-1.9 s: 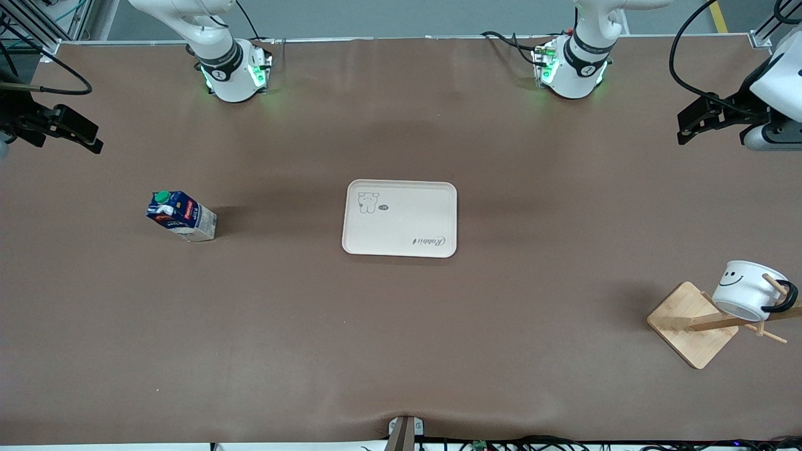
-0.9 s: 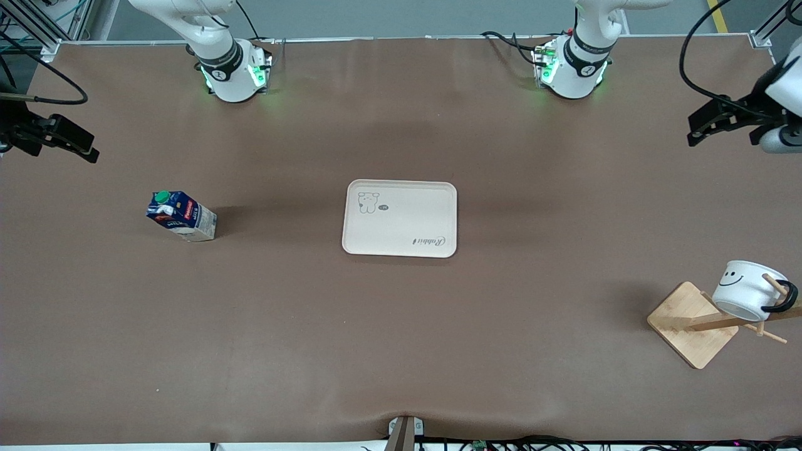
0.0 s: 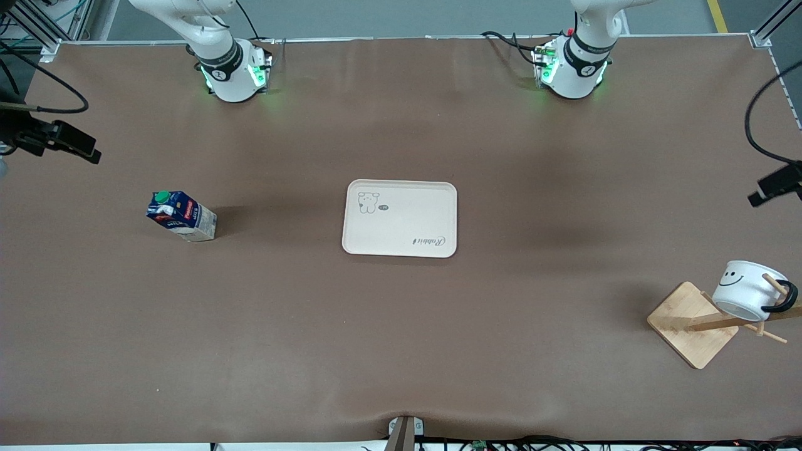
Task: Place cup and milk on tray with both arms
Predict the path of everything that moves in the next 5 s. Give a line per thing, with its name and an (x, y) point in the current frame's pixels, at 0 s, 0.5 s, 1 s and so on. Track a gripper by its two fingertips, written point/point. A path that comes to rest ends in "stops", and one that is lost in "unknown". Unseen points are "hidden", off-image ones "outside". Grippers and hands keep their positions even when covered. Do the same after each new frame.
blue milk carton: (182, 215) (182, 215) (182, 215) (182, 215) (182, 215) (182, 215) (182, 215) (182, 212) (183, 208) (175, 203) (156, 196)
white smiley mug: (751, 291) (751, 291) (751, 291) (751, 291) (751, 290) (752, 289) (753, 288) (726, 278) (697, 267) (654, 255) (592, 242)
robot's left gripper: (753, 203)/(799, 198) (761, 244)/(797, 240) (750, 261)/(789, 258) (739, 272)/(768, 269) (740, 273)/(761, 271) (736, 275)/(747, 275) (739, 276)/(742, 276) (725, 260)/(728, 260) (698, 251)/(701, 251) (644, 249)/(647, 249) (581, 241)/(583, 240)
robot's right gripper: (45, 152)/(97, 159) (61, 194)/(110, 201) (84, 209)/(130, 215) (99, 184)/(143, 189) (105, 187)/(148, 194) (114, 204)/(154, 211) (132, 209)/(169, 216) (137, 207)/(173, 215) (149, 212)/(183, 218) (148, 200)/(175, 204) (125, 195)/(150, 200)

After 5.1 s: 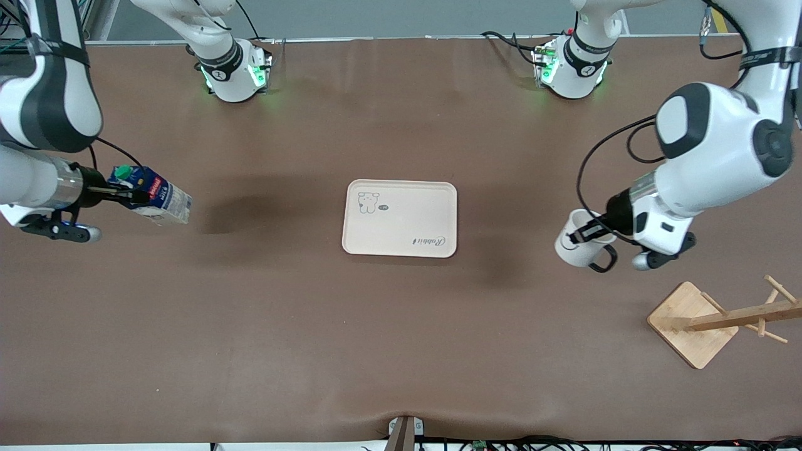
blue milk carton: (153, 195) (152, 183) (153, 194) (159, 200) (197, 188) (263, 177) (347, 188) (366, 192) (366, 198) (365, 204) (365, 205)
white smiley mug: (583, 241) (526, 219) (480, 203) (451, 201) (438, 204) stops
robot's left gripper: (573, 239)/(576, 238) (516, 225)/(518, 223) (470, 214)/(472, 211) (434, 214)/(435, 211) (424, 215)/(425, 212) (422, 225)/(428, 214) (450, 246)/(467, 214) (513, 247)/(534, 213) (563, 241)/(590, 209) (601, 231)/(636, 204) (636, 223)/(680, 203)
robot's right gripper: (121, 193)/(146, 197) (120, 182)/(145, 187) (120, 193)/(144, 197) (122, 203)/(147, 207) (165, 190)/(191, 191) (239, 176)/(266, 178) (327, 183)/(351, 188) (348, 187)/(369, 191) (348, 198)/(369, 201) (347, 197)/(377, 201) (330, 201)/(368, 208)

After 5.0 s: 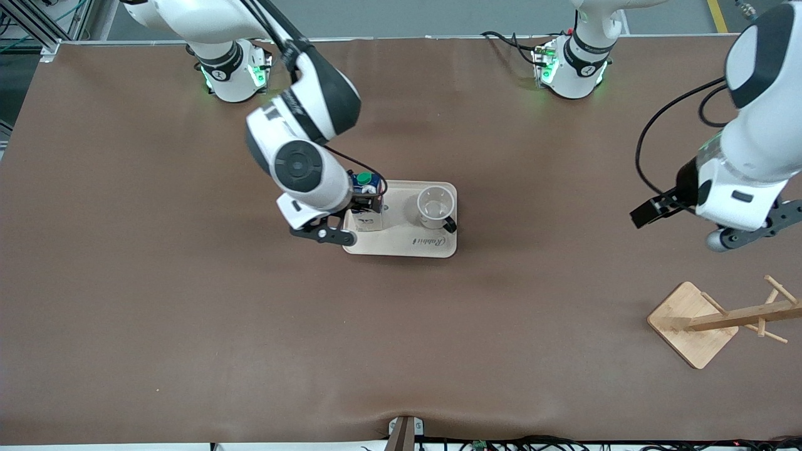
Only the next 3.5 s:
robot's left gripper: (637, 223)/(680, 203) (681, 183)/(736, 173) (679, 145)/(734, 137) (676, 138)/(732, 134) (674, 141)/(729, 137) (671, 144)/(726, 141) (669, 148)/(723, 144) (669, 152)/(723, 148)
robot's right gripper: (330, 201)/(367, 208) (273, 221)/(312, 235) (163, 204)/(199, 226) (75, 193)/(120, 202) (50, 174)/(95, 183) (57, 152)/(105, 158) (29, 149)/(81, 153) (32, 143)/(85, 143)

